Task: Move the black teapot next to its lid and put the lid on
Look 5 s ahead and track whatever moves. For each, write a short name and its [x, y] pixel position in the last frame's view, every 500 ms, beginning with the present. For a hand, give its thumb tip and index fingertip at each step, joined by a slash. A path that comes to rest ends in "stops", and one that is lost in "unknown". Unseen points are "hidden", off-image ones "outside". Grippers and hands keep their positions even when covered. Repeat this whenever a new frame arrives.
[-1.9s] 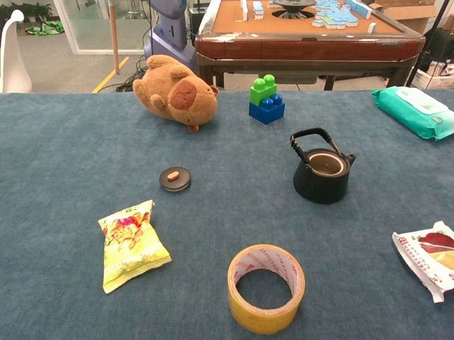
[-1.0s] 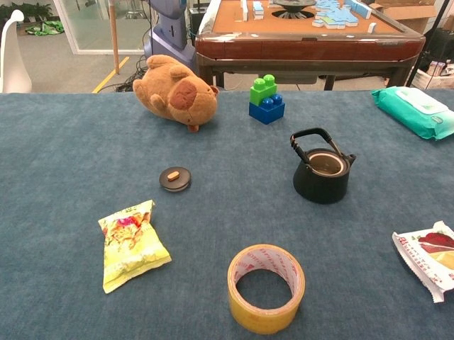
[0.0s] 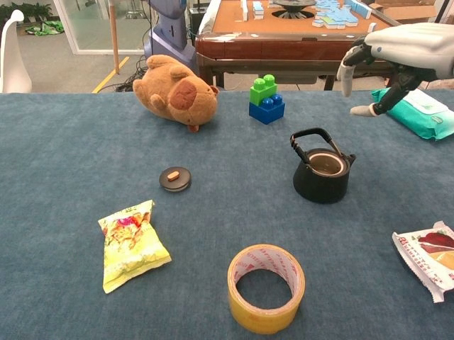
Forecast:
black teapot: [322, 171] [322, 171] [322, 171] [322, 171] [323, 171] [307, 163] [283, 144] [254, 134] [237, 130] [229, 136] [212, 141]
right robot hand: [352, 111]/[347, 95] [323, 128]/[314, 111] [306, 143]/[295, 125] [302, 147]/[295, 132] [299, 144]/[298, 133] [289, 130]/[292, 120] [265, 105]/[269, 95] [236, 99]/[240, 89] [217, 99]/[221, 88] [211, 106]/[215, 93] [204, 109]/[207, 97]

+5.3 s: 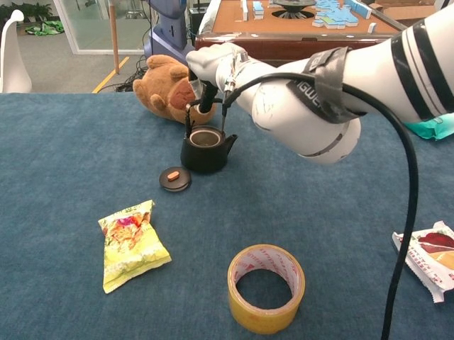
left robot hand: outside outside outside outside outside outside outside [44, 164]/[85, 131] [82, 177]/[122, 146] [102, 191]/[139, 164] [105, 194]/[151, 161]
right robot hand: [197, 110]/[199, 98] [200, 118]/[201, 103] [208, 129]/[201, 108] [216, 138]/[203, 113] [236, 129]/[221, 103] [330, 82]/[318, 50] [404, 59]/[393, 18] outside outside outside outside

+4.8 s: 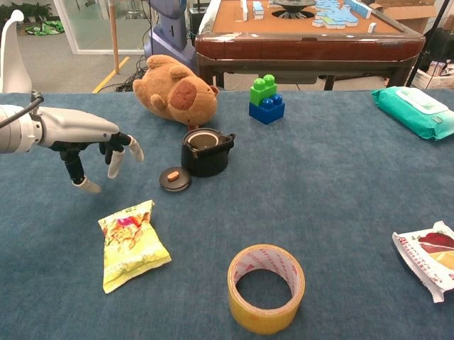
round black lid with wooden knob: [175, 179] [175, 179] [175, 179] [172, 180] [157, 186] [144, 188] [144, 188] [144, 188] [144, 189] [143, 189] [130, 183]
left robot hand: [99, 190]/[141, 159] [114, 201]/[167, 162] [128, 208]/[181, 170] [127, 207]/[178, 173] [111, 204]/[156, 176] [93, 193]/[130, 171] [123, 192]/[157, 168] [129, 202]/[165, 176] [129, 200]/[161, 175] [128, 201]/[157, 179] [115, 195]/[143, 173]

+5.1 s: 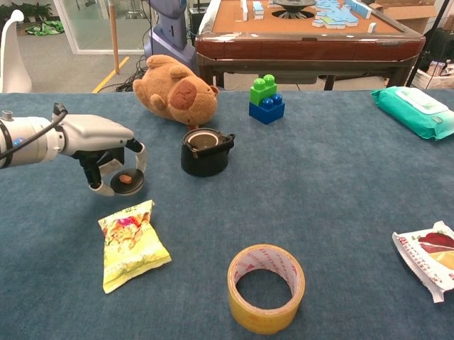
round black lid with wooden knob: [127, 182] [120, 149] [148, 128] [172, 124] [190, 123] [201, 129] [204, 133] [203, 137] stops
left robot hand: [112, 193]/[140, 171] [106, 161]/[133, 137] [135, 140]/[161, 116] [161, 134]/[182, 113] [179, 133]/[198, 114] [191, 138]/[210, 119] [194, 140]/[214, 122] [194, 139]/[212, 123] [190, 135]/[207, 120] [189, 139]/[203, 124] [190, 137]/[201, 119]

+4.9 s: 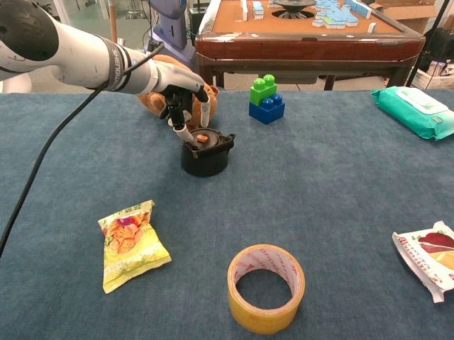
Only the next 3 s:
left robot hand: [194, 144]/[204, 126] [161, 111]/[174, 92] [99, 91]/[113, 69] outside outside outside outside

